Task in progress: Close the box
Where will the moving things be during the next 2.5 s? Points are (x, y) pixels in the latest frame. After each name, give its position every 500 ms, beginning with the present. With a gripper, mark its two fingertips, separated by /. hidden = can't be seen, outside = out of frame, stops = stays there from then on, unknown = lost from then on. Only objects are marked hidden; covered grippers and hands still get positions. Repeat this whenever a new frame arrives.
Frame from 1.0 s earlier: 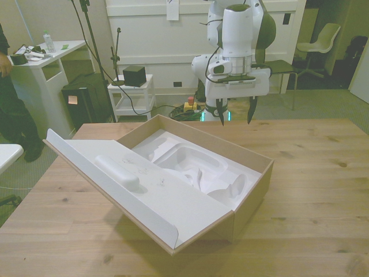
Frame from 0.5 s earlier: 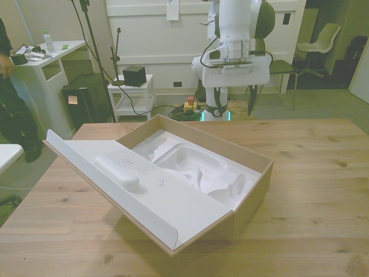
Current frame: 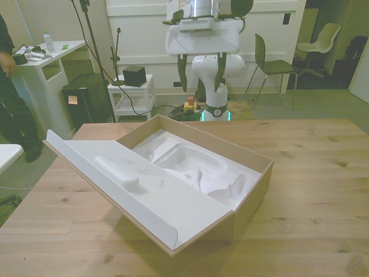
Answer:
gripper: (189, 90)/(217, 90) (132, 78)/(159, 80) (72, 63)/(92, 67) (17, 73)/(29, 80) outside/(3, 99) outside/(12, 135)

